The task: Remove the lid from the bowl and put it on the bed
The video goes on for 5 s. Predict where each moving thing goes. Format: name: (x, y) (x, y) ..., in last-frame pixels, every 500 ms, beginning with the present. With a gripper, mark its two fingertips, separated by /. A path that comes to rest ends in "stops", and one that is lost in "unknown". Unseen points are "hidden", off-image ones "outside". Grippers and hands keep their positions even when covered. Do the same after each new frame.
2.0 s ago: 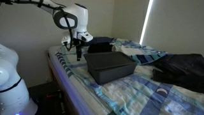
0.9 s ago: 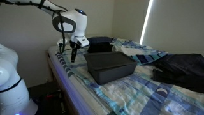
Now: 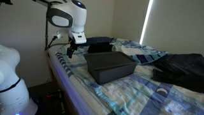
dark grey rectangular lid: (108, 59) (108, 59) (108, 59) (109, 59) (109, 59) (110, 59) (112, 57) (111, 51) (110, 46) (110, 44) (111, 45)
gripper: (71, 58)/(76, 50) (74, 56)/(79, 48) (78, 57)/(84, 49) (77, 61)/(84, 54) (81, 59)/(88, 52) (86, 57)/(91, 51) (88, 54)/(90, 52) (88, 51)/(89, 50) (88, 46)/(89, 45) (88, 44)/(88, 43) (88, 43)/(89, 42)

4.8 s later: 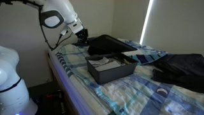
dark grey rectangular lid: (110, 44) (113, 45) (117, 47) (122, 50) (126, 51) (129, 56) (130, 62) stops
gripper: (88, 44)/(88, 43) (91, 40)/(91, 40) (99, 40)/(99, 39) (105, 40)/(106, 40) (109, 41)/(110, 40) (114, 40)/(114, 39) (117, 38)/(117, 37) (112, 45)/(114, 41) (99, 58)/(105, 48) (96, 61)/(103, 50) (97, 59)/(104, 49)

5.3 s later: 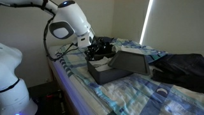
dark grey rectangular lid: (130, 62) (130, 62) (130, 62) (131, 62) (132, 61) (135, 61) (139, 62) (139, 71) (139, 78) stops
gripper: (96, 60)/(104, 51) (99, 63)/(107, 54) (100, 67)/(109, 58) (106, 67)/(110, 63) (110, 63)/(111, 62) (114, 55)/(115, 54) (121, 53)/(122, 52) (126, 57)/(127, 56) (125, 60)/(126, 60) (123, 61)/(124, 60) (116, 65)/(121, 59)

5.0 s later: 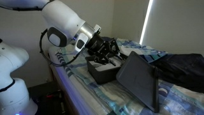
dark grey rectangular lid: (139, 78) (139, 78) (139, 78) (139, 78) (141, 78) (151, 76) (163, 77) (162, 84) (149, 89) (147, 91) (147, 94)
gripper: (116, 65)/(121, 59) (106, 67)/(117, 57) (107, 71)/(118, 61) (110, 78)/(121, 70) (120, 78)/(124, 75) (129, 74)/(131, 72) (140, 71)/(142, 70) (133, 81)/(135, 80) (128, 86)/(129, 85) (122, 88)/(130, 83) (112, 83)/(126, 76)

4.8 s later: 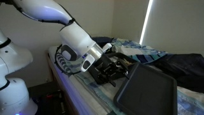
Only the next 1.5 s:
gripper: (116, 86)/(128, 79) (109, 77)/(123, 70) (105, 66)/(118, 58) (102, 61)/(115, 52)

